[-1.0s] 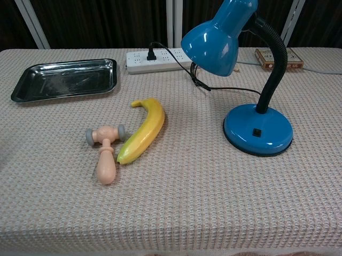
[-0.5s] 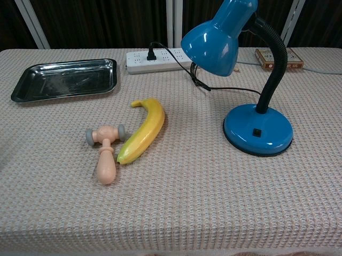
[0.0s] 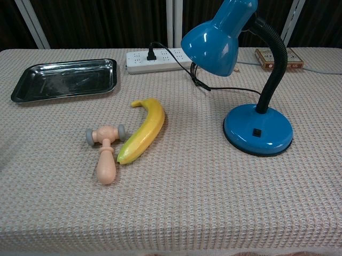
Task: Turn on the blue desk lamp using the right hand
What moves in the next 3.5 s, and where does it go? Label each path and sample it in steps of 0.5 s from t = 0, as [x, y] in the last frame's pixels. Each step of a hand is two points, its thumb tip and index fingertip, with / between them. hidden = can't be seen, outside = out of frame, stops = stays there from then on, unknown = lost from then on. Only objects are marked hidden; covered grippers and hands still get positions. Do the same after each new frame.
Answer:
right robot hand: outside outside [333, 143]/[282, 123] [309, 149]/[262, 132] [300, 146]/[254, 131] [301, 151]/[253, 133] [301, 155]/[253, 134] outside

